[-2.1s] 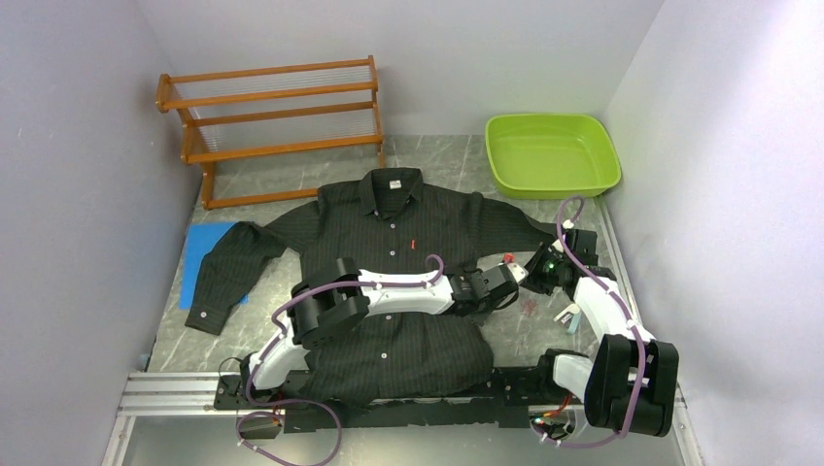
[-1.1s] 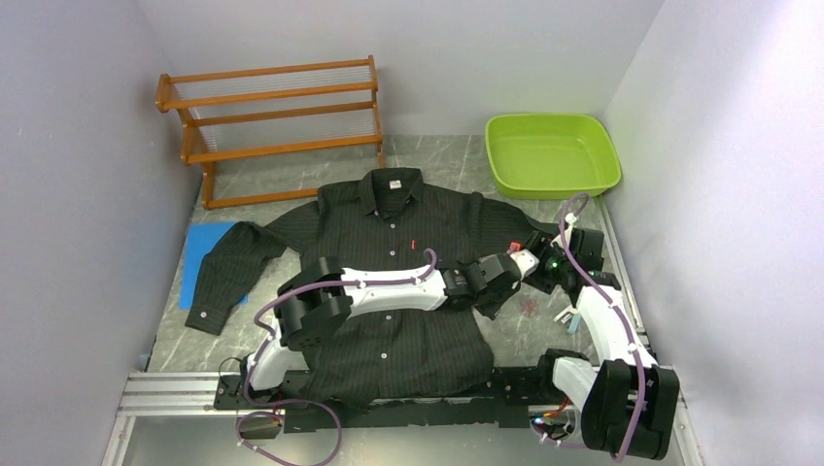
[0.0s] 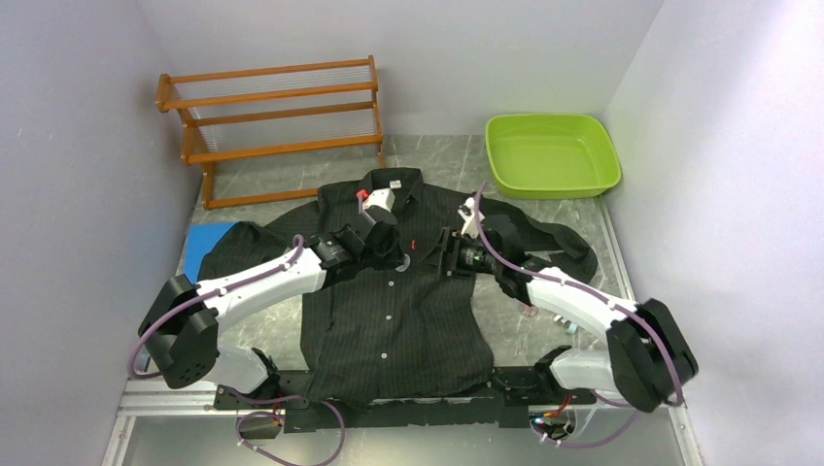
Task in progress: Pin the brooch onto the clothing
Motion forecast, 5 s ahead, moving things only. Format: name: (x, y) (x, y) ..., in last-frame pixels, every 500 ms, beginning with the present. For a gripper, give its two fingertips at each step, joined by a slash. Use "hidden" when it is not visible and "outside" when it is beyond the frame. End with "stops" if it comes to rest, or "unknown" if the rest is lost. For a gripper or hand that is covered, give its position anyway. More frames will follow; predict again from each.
round blue brooch with silver back: (402, 263) (400, 263) (399, 264) (408, 261) (419, 257) (415, 260) (413, 264) (412, 263) (412, 261) (407, 253) (399, 244)
robot's left gripper: (403, 256)/(403, 256) (398, 255)/(398, 255) (397, 254)/(400, 254) (379, 253)/(404, 253) (401, 265)/(411, 269) (407, 260)/(412, 263) (408, 259)/(411, 261) (406, 258)/(411, 262) (407, 257)/(409, 259) (407, 255)/(407, 255) (391, 240)/(391, 240)
robot's right gripper: (416, 267)/(430, 269) (399, 260)/(406, 261) (401, 262)/(401, 262) (423, 250)/(423, 250) (424, 256)/(424, 256) (418, 260)/(418, 260) (416, 263)/(416, 262) (416, 263)/(416, 263) (416, 259)/(416, 259) (415, 260)/(419, 243) (409, 253)/(413, 235)

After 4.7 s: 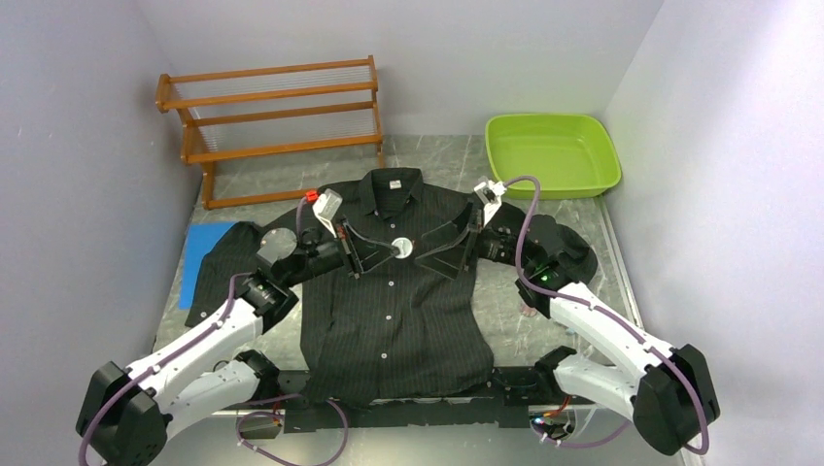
round blue brooch with silver back: (402, 247) (396, 241) (390, 236) (384, 236) (386, 241) (387, 242) (388, 240) (399, 243) (408, 245) (400, 242) (394, 242)
robot's left gripper: (398, 248)/(398, 248) (390, 239)/(390, 239) (388, 239)/(388, 239) (380, 235)/(380, 235) (383, 247)/(383, 247) (385, 243)/(385, 243) (383, 242)/(383, 242) (411, 256)/(411, 256) (406, 248)/(406, 248) (395, 244)/(395, 244) (392, 243)/(392, 243)
robot's right gripper: (415, 258)/(421, 236) (400, 248)/(402, 236) (389, 241)/(389, 240) (381, 236)/(381, 236) (383, 254)/(394, 238) (400, 264)/(414, 237) (412, 238)/(434, 231) (412, 231)/(432, 230) (414, 241)/(428, 239) (416, 232)/(426, 229) (408, 232)/(414, 231)

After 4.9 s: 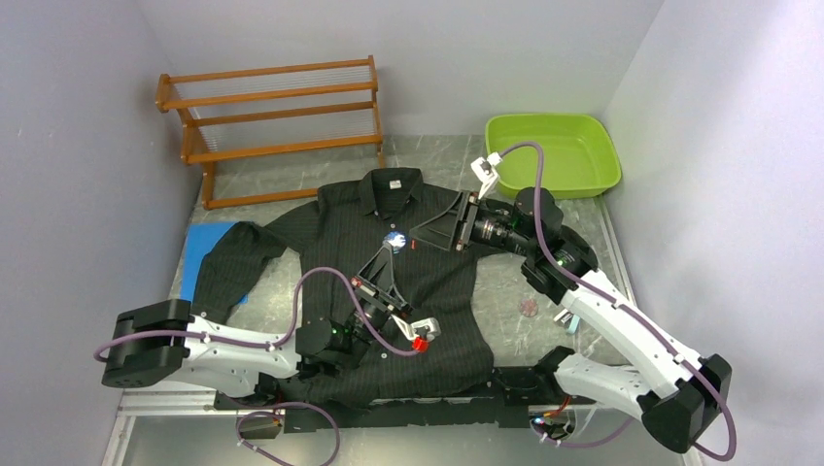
round blue brooch with silver back: (394, 242) (392, 241) (390, 241) (392, 240) (424, 230) (443, 242) (457, 248) (465, 250) (464, 254) (444, 243) (421, 232)
robot's left gripper: (392, 244)/(392, 244) (391, 244)/(391, 244) (389, 244)/(389, 244) (382, 236)/(395, 251) (362, 228)/(393, 259) (368, 259)/(400, 277) (396, 297)/(426, 309) (402, 311)/(432, 330) (401, 306)/(431, 327) (373, 260)/(404, 265) (341, 221)/(372, 225)
robot's right gripper: (410, 231)/(416, 230) (399, 235)/(403, 236) (394, 236)/(395, 236) (395, 235)/(395, 235) (428, 224)/(428, 224) (456, 238)/(456, 238) (460, 244)/(461, 244) (470, 243)/(471, 243) (468, 254)/(468, 254) (450, 237)/(450, 237) (417, 225)/(417, 225)

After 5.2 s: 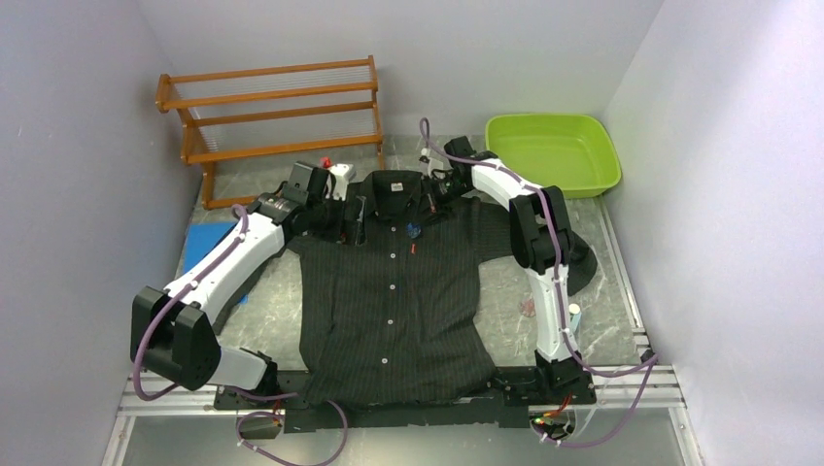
round blue brooch with silver back: (413, 230) (409, 232) (407, 238) (412, 238) (422, 235) (435, 228) (442, 222) (443, 223) hidden hidden hidden
robot's left gripper: (334, 233)/(365, 240) (333, 241)/(365, 251) (333, 245)/(365, 257) (331, 246)/(363, 259) (330, 244)/(362, 258) (328, 244)/(360, 259) (325, 238)/(359, 249) (389, 227)/(414, 236) (423, 218)/(442, 229) (433, 221)/(450, 233) (440, 226)/(443, 228)
robot's right gripper: (413, 225)/(413, 225) (408, 225)/(409, 225) (408, 234)/(408, 235) (413, 236)/(413, 236) (423, 231)/(423, 231) (437, 224)/(438, 224) (446, 214)/(446, 214) stops

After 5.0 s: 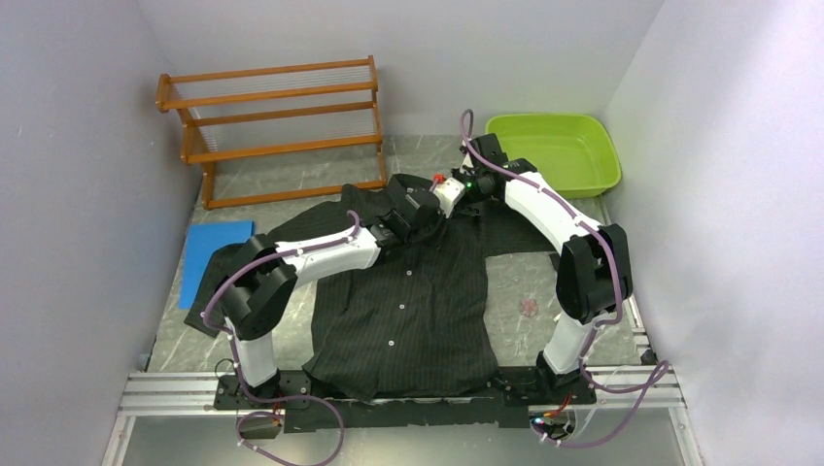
robot's right gripper: (443, 217)/(443, 217) (439, 213)/(445, 215) (445, 209)/(465, 214) (452, 215)/(470, 214) (456, 221)/(468, 217) (453, 222)/(459, 220) (458, 229)/(461, 229) (458, 221)/(471, 214) (447, 229)/(450, 227) (446, 232)/(462, 221) (447, 215)/(457, 204)

